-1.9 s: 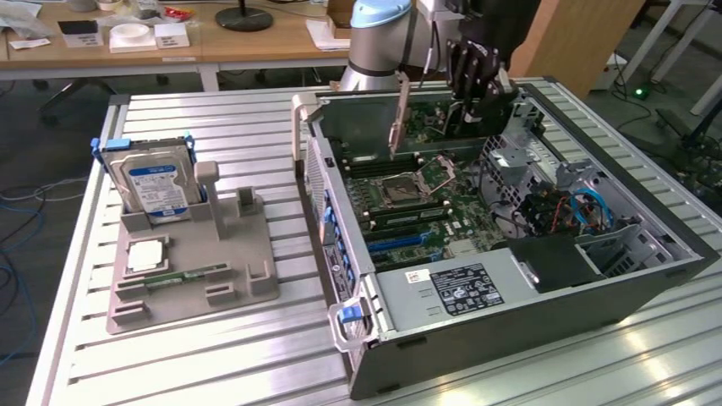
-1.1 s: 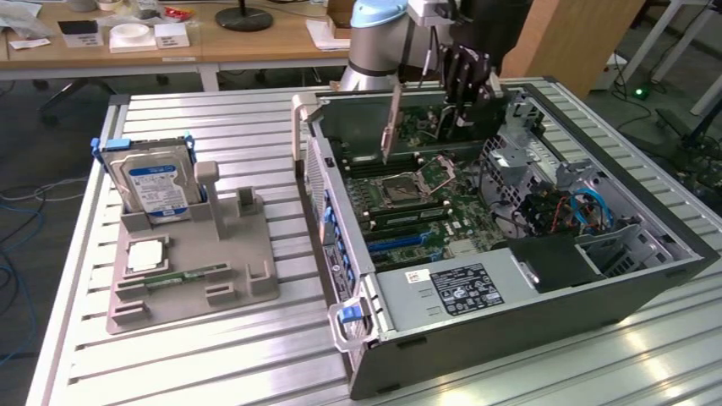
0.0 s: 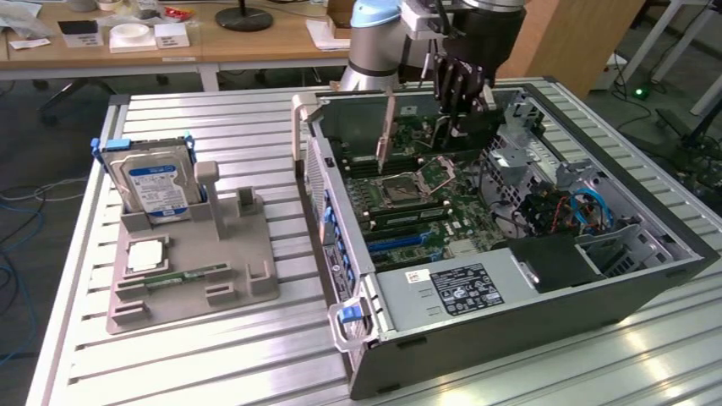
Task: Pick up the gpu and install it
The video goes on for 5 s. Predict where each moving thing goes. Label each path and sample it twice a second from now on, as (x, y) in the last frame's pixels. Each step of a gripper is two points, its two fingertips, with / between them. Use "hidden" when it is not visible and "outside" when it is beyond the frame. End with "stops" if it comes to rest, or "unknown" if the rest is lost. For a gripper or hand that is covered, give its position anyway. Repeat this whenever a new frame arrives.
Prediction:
graphics card: (441, 133) (440, 137) (438, 141) (437, 145) (435, 148) (434, 151) (431, 153) (429, 156) (429, 159) (429, 161) (426, 165)
gripper: (443, 139)/(448, 148) (439, 144)/(444, 152) (439, 148)/(444, 156) (440, 152)/(445, 161) (438, 156)/(444, 164) (437, 158)/(442, 167) (433, 161)/(438, 169) (432, 163)/(437, 172) (433, 166)/(438, 175) (432, 168)/(437, 177) (430, 172)/(435, 181)

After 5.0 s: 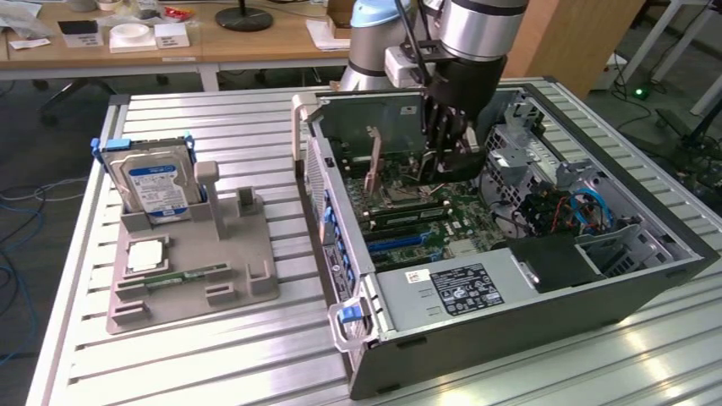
graphics card: (426, 165) (423, 169) (421, 173) (419, 176) (418, 180) (417, 183) (416, 187) (415, 191) (413, 195) (412, 200) (411, 203)
gripper: (430, 172)/(435, 181) (427, 176)/(432, 185) (425, 179)/(430, 188) (423, 181)/(428, 190) (423, 185)/(428, 194) (422, 188)/(427, 198) (423, 193)/(427, 202) (419, 196)/(424, 206) (419, 200)/(423, 210) (416, 205)/(420, 214) (417, 208)/(421, 218)

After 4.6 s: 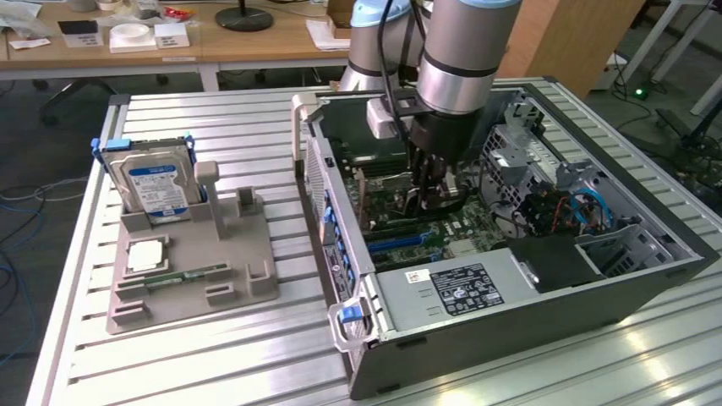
graphics card: (412, 201) (411, 204) (409, 207) (408, 210) (407, 213) (406, 214) (405, 216) (404, 217) stops
gripper: (416, 206)/(420, 215) (416, 209)/(421, 218) (416, 211)/(420, 221) (412, 214)/(416, 224) (412, 218)/(416, 228) (410, 220)/(414, 230) (409, 221)/(413, 231) (408, 222)/(412, 231) stops

